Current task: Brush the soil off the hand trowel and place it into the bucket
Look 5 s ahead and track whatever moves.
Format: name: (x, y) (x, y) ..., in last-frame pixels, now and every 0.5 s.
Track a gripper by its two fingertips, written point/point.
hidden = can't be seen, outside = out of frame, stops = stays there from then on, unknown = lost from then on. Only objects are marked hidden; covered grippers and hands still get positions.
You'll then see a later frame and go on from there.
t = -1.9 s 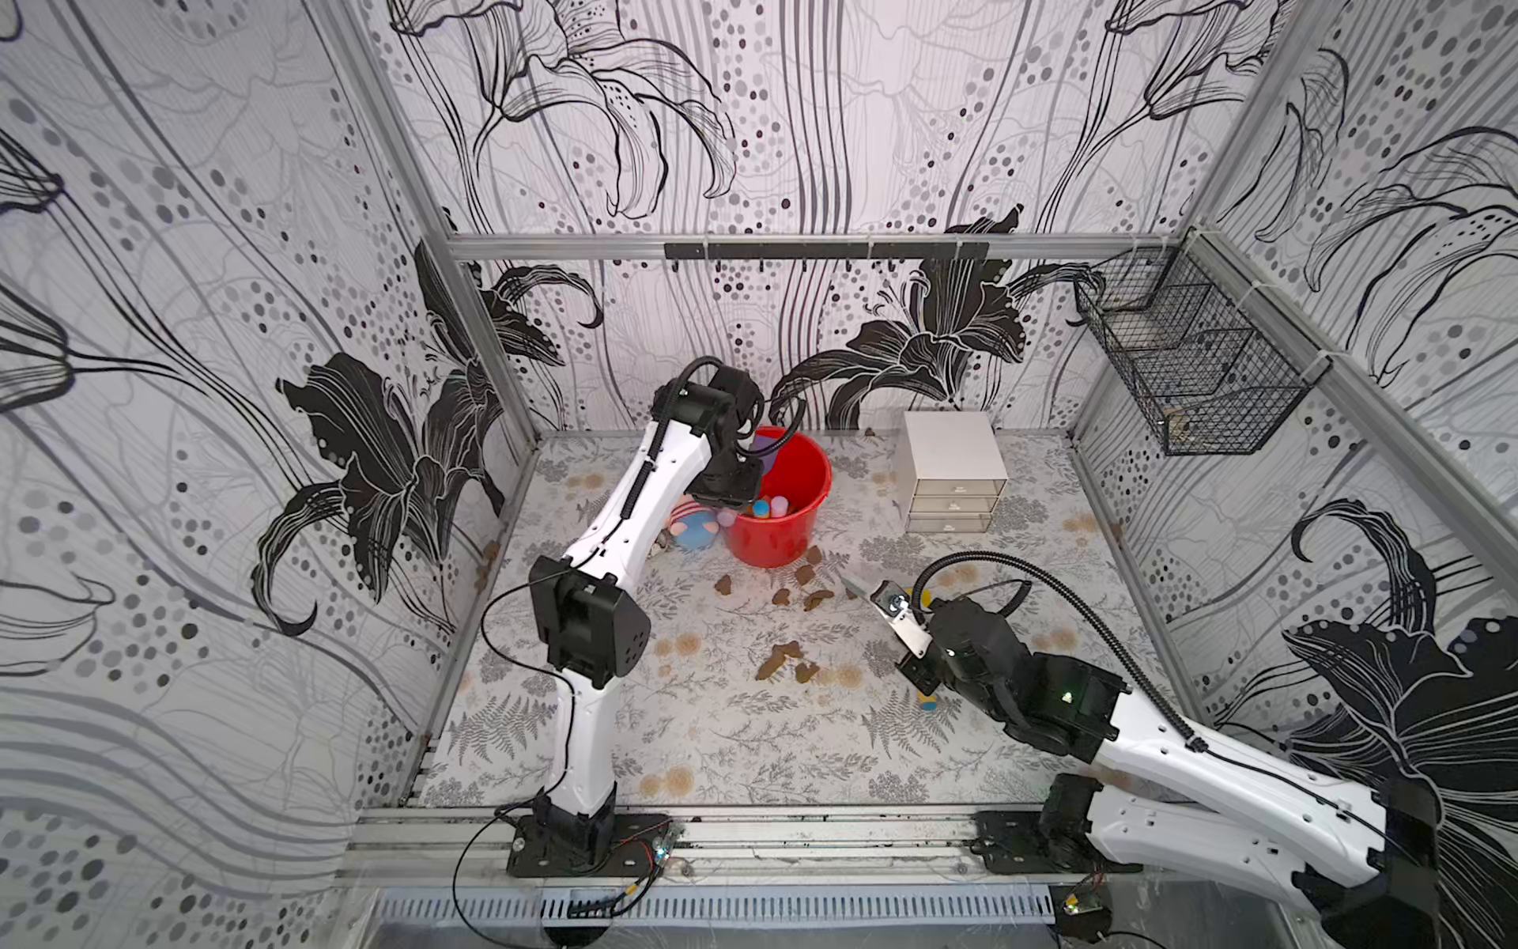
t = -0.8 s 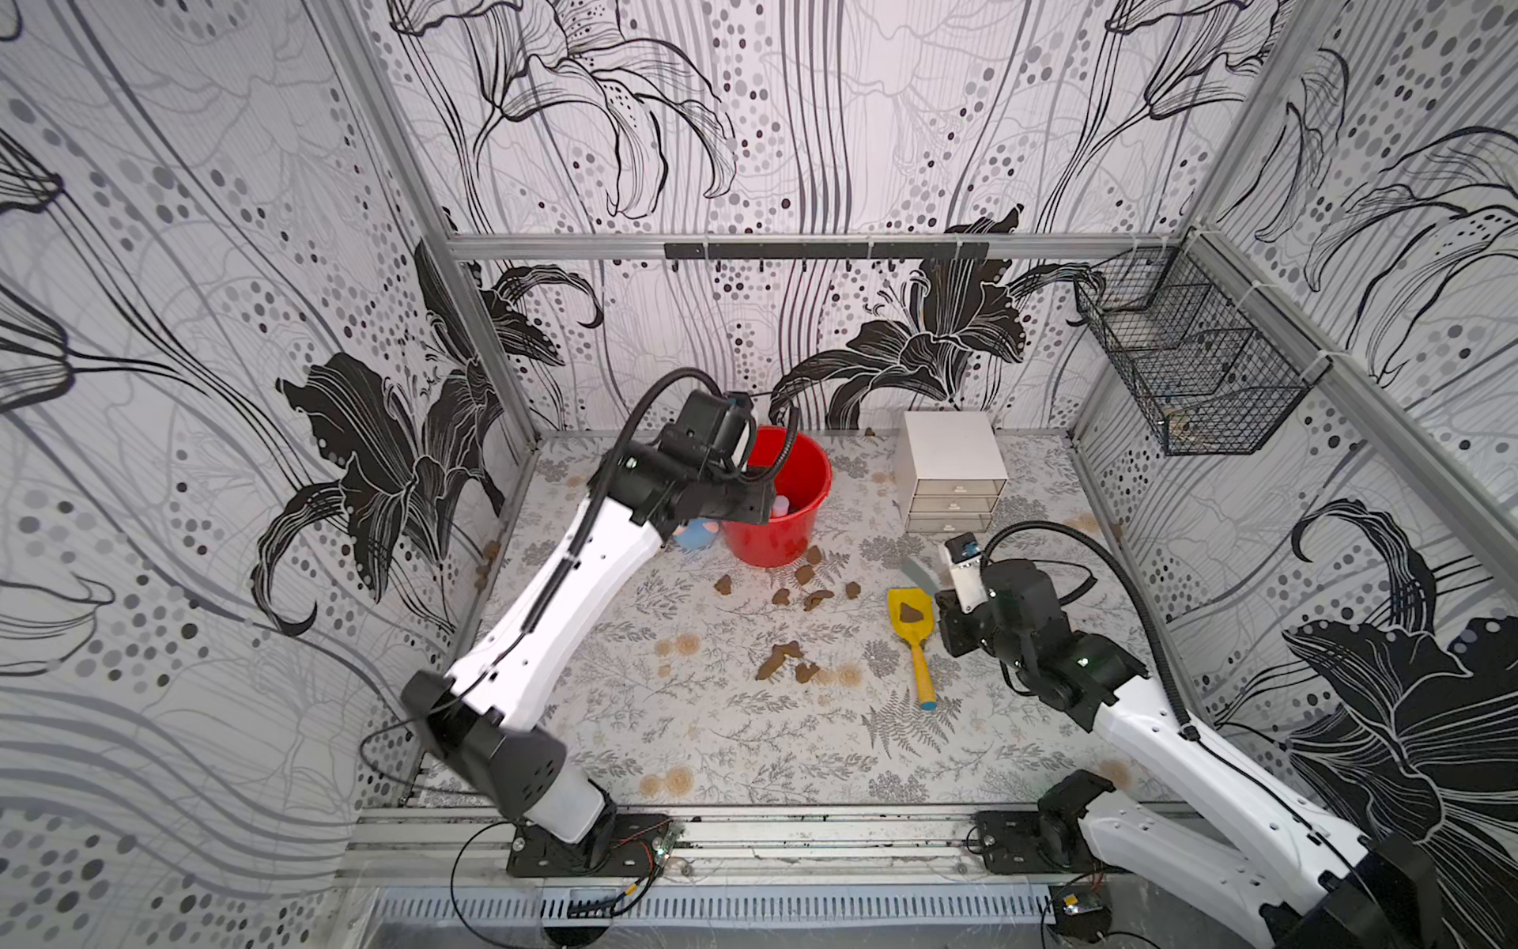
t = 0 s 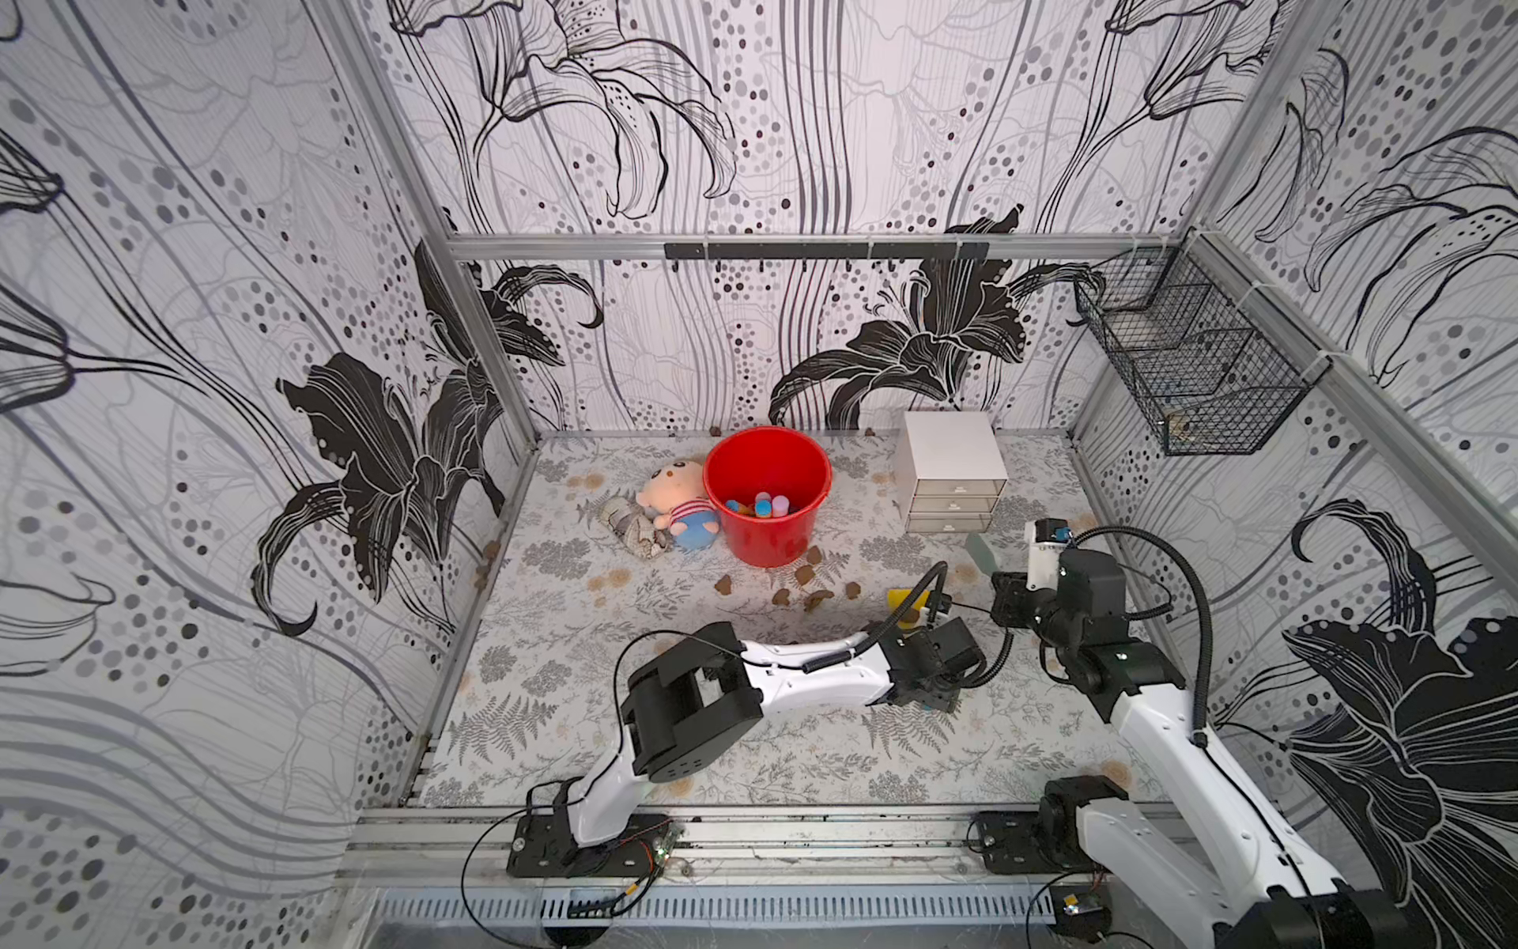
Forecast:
yellow hand trowel: (916, 643) (916, 641) (924, 645) (860, 636) (791, 628) (784, 628) (777, 637) (778, 641) (780, 641) (790, 638) (792, 636)
green brush: (991, 569) (989, 569) (985, 571) (967, 578) (883, 617) (844, 638) (850, 618) (832, 650) (844, 619) (854, 610) (846, 626)
brown soil clump: hidden hidden hidden (859, 607) (804, 602) (794, 606) hidden hidden hidden hidden hidden
robot's left gripper: (901, 660)/(943, 674) (893, 667)/(919, 676) (894, 669)/(907, 674) (835, 669)/(849, 674) (761, 662)/(774, 666) (755, 676)/(768, 682) (750, 681)/(763, 688) (751, 685)/(764, 692) (754, 682)/(767, 689) stops
robot's right gripper: (994, 577)/(997, 577) (991, 580)/(994, 580) (987, 581)/(990, 581) (977, 587)/(980, 588) (900, 624)/(901, 623) (842, 642)/(843, 642) (867, 613)/(868, 613) (836, 653)/(837, 653) (856, 626)/(857, 626) (866, 618)/(867, 618) (844, 639)/(845, 639)

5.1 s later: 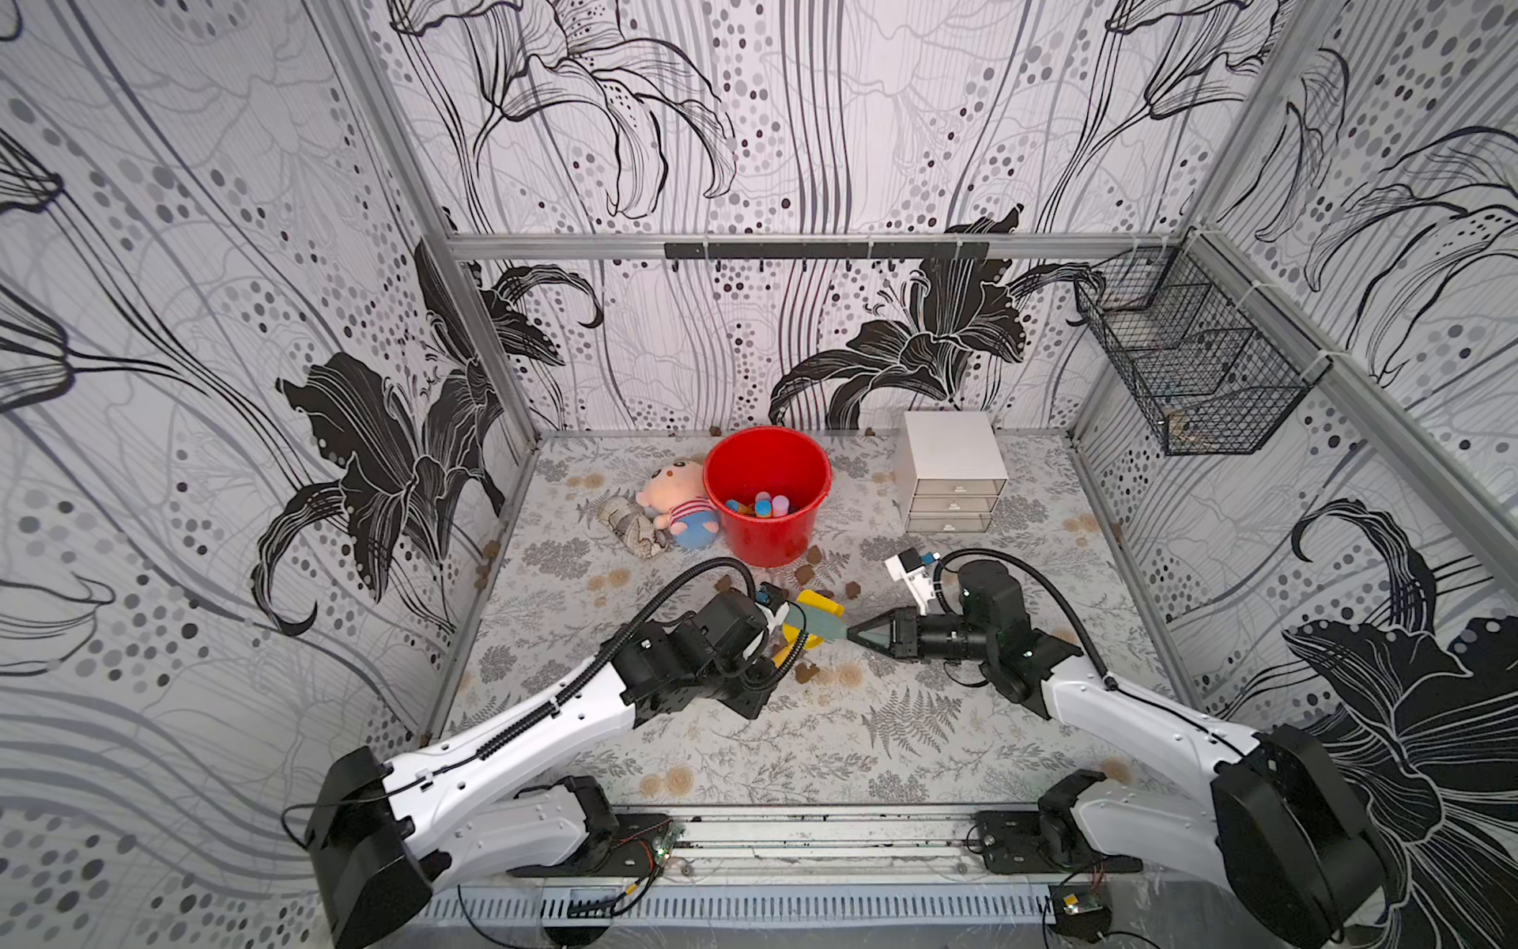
green brush: (844, 629) (844, 626) (859, 613) (874, 599) (889, 586) (857, 628) (825, 670) stops
robot's left gripper: (763, 677)/(775, 684) (762, 669)/(775, 676) (764, 669)/(777, 676) (757, 661)/(769, 668) (753, 661)/(767, 667) (739, 649)/(752, 651) (746, 678)/(758, 676) (748, 684)/(760, 682) (752, 678)/(764, 675) (753, 667)/(765, 664) (741, 673)/(753, 672)
robot's right gripper: (850, 633)/(851, 633) (854, 632)/(855, 632) (878, 610)/(879, 611) (855, 638)/(856, 637) (901, 593)/(902, 593) (869, 650)/(871, 648) (831, 699)/(831, 695) (850, 666)/(850, 662) (805, 689)/(805, 686) (837, 674)/(838, 670) (845, 691)/(846, 687)

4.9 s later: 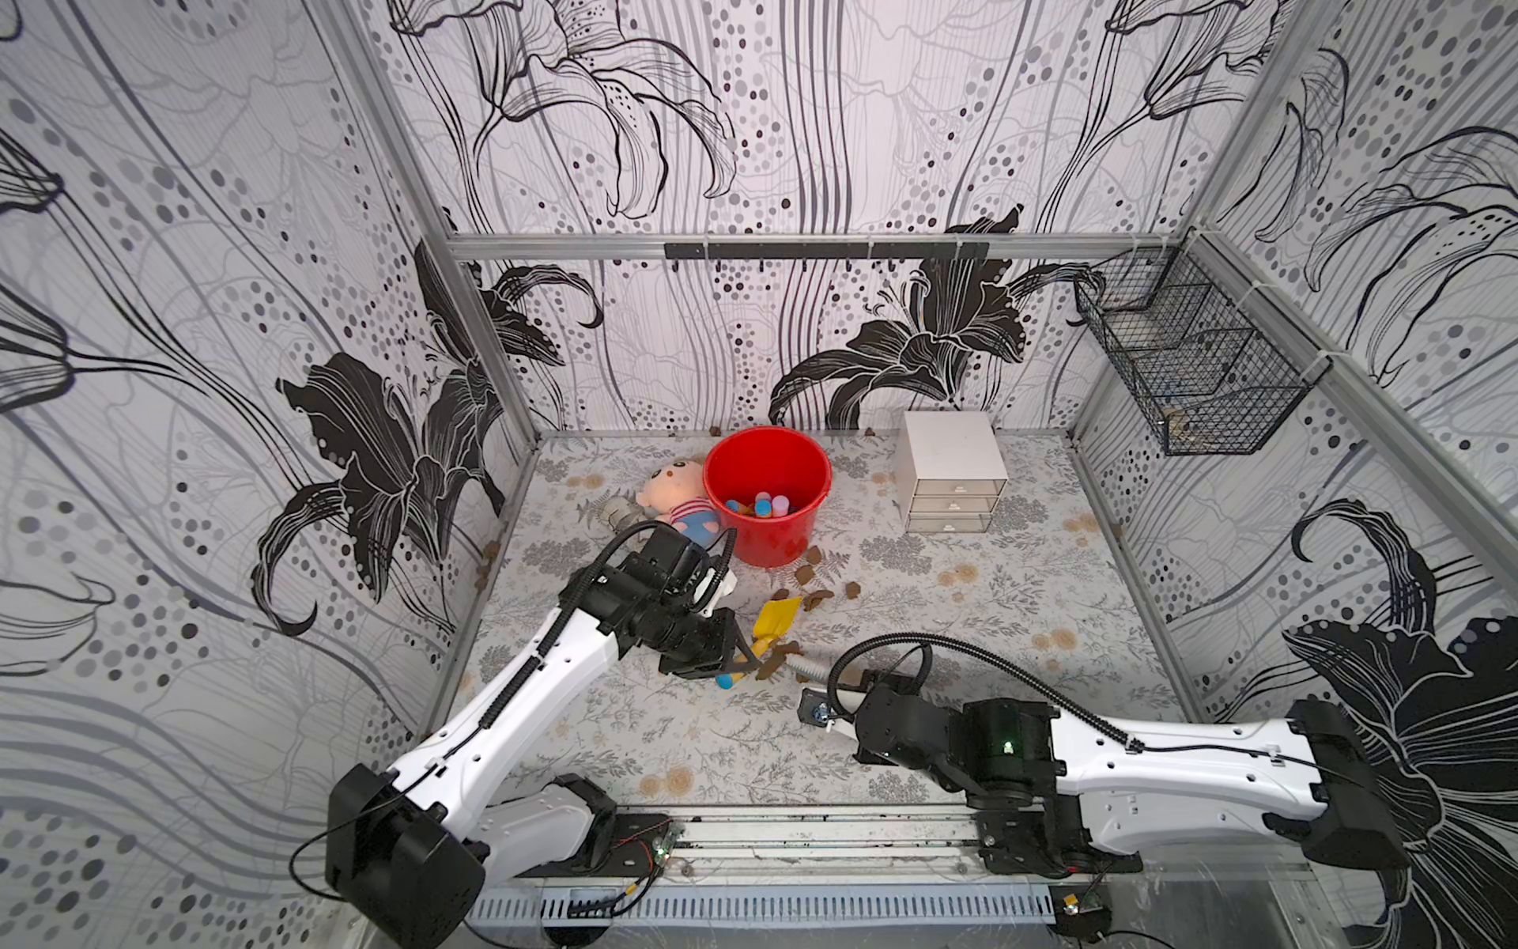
yellow hand trowel: (764, 638) (766, 657) (768, 655) (776, 650) (773, 655) (771, 652) (773, 655) (775, 659) (770, 652) (749, 586) (714, 501)
green brush: (825, 671) (818, 679) (809, 683) (811, 667) (813, 671) (832, 652) (832, 655) (830, 653) (827, 630) (861, 598) (863, 600)
robot's left gripper: (742, 669)/(755, 667) (744, 687)/(757, 688) (744, 682)/(757, 681) (753, 682)/(765, 681) (749, 686)/(761, 685) (746, 688)/(759, 687) (752, 690)/(765, 688) (752, 691)/(765, 690) (743, 698)/(757, 697) (718, 615)/(733, 617) (690, 540)/(705, 541)
robot's right gripper: (842, 691)/(843, 688) (835, 693)/(835, 689) (824, 697)/(824, 693) (822, 672)/(823, 668) (823, 688)/(823, 684) (843, 657)/(844, 654) (829, 676)/(829, 673) (838, 670)/(838, 666) (859, 632)/(860, 629) (888, 614)/(890, 611) (881, 619)/(883, 616)

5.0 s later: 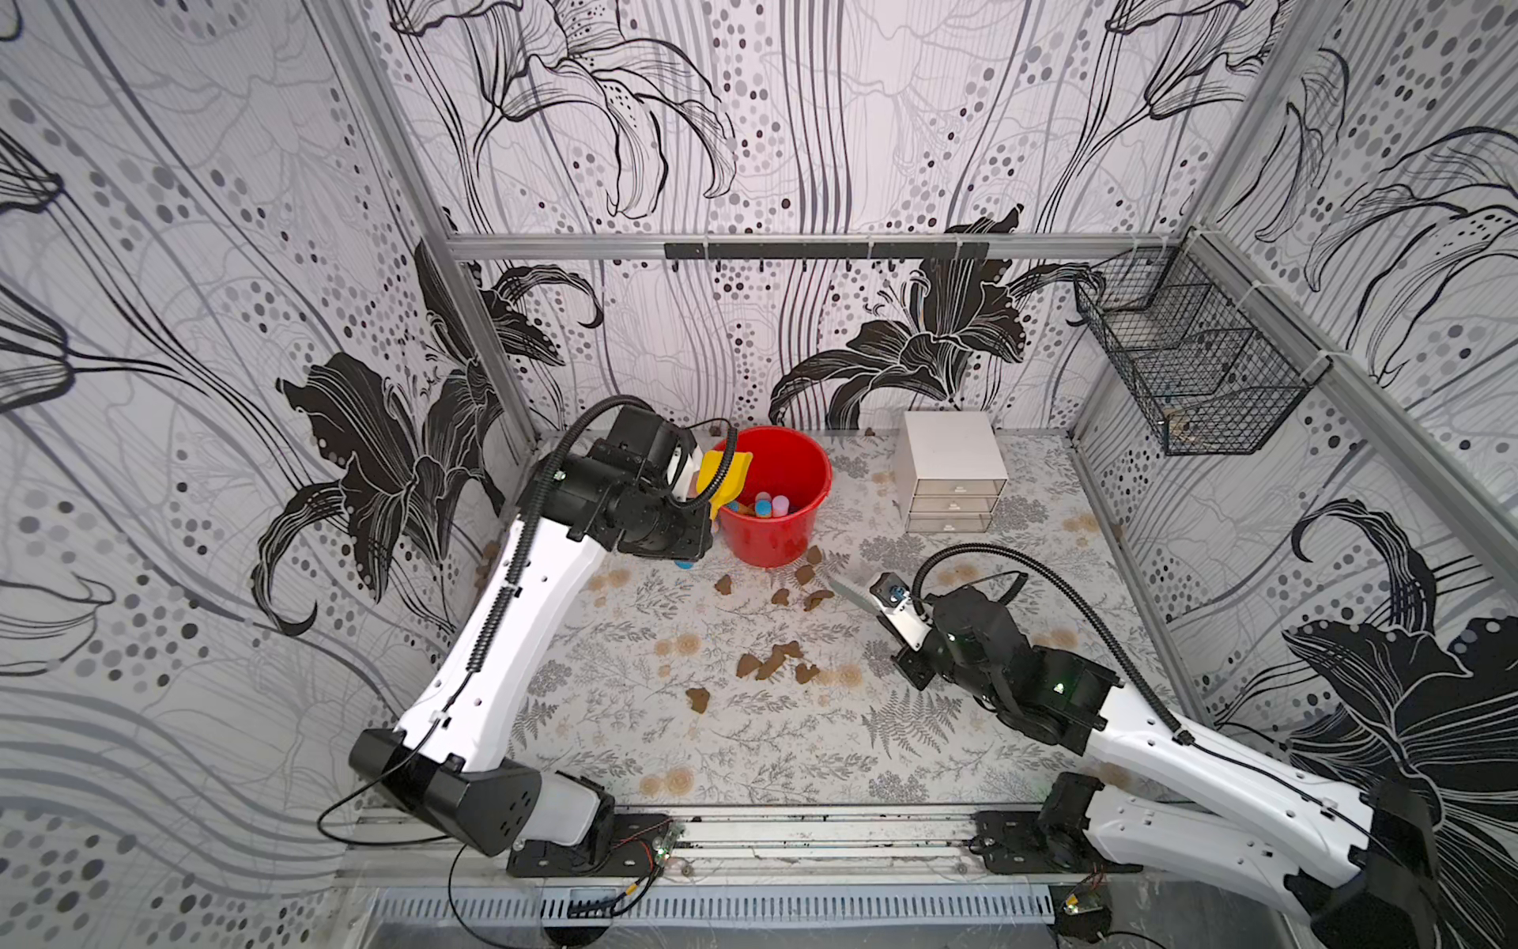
yellow hand trowel: (714, 501) (712, 479) (721, 468) (731, 458) hidden hidden hidden (773, 503) stops
green brush: (863, 600) (859, 612) (862, 607) (868, 603) (868, 603) (868, 603) (855, 605) (847, 604) (867, 595) (884, 595) (901, 595)
robot's left gripper: (690, 540)/(705, 541) (690, 516)/(705, 516) (704, 504)/(718, 504) (729, 485)/(743, 486) (726, 496)/(740, 498) (729, 494)/(744, 497) (723, 480)/(746, 484) (700, 499)/(728, 500) (681, 561)/(713, 557) (683, 568)/(715, 562) (684, 574)/(716, 567)
robot's right gripper: (881, 619)/(883, 616) (868, 624)/(870, 622) (876, 617)/(878, 615) (882, 617)/(884, 615) (884, 621)/(886, 618) (885, 621)/(887, 618) (885, 621)/(888, 618) (852, 617)/(854, 614) (923, 590)/(925, 590) (916, 596)/(918, 597) (900, 598)/(902, 600)

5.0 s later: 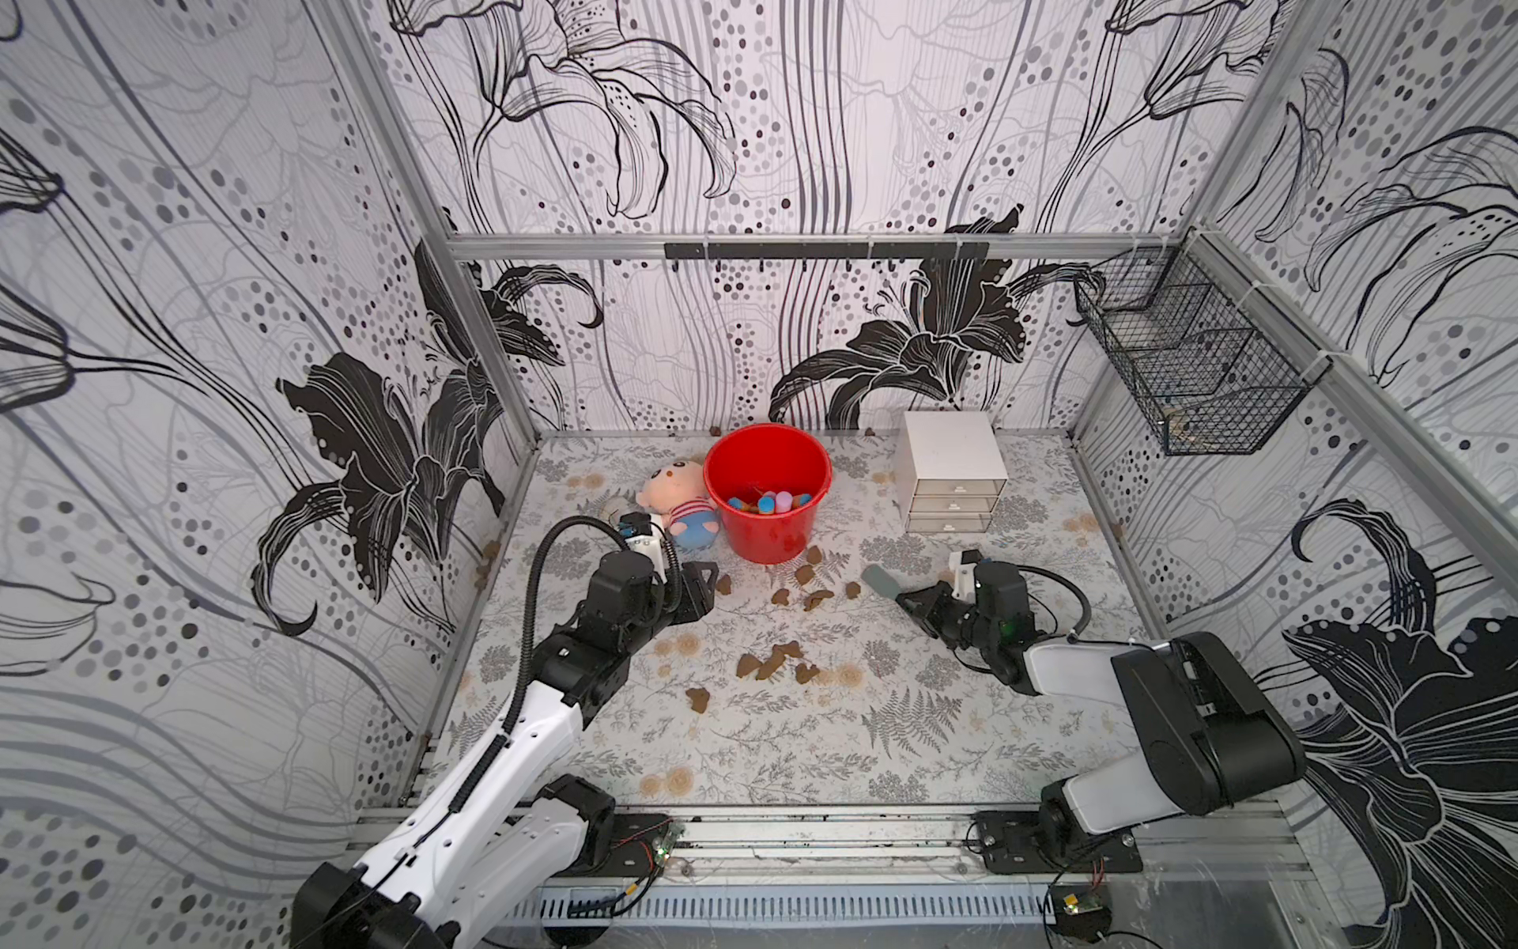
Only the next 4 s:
robot's left gripper: (684, 574)/(716, 567) (683, 581)/(715, 574) (679, 587)/(712, 580) (616, 589)/(673, 573) (542, 574)/(600, 547) (579, 572)/(636, 564) (582, 554)/(637, 549) stops
robot's right gripper: (900, 598)/(902, 600) (909, 601)/(916, 610) (927, 607)/(953, 627) (973, 553)/(1032, 562) (993, 574)/(1061, 580) (976, 590)/(1038, 590) (957, 571)/(1015, 564) stops

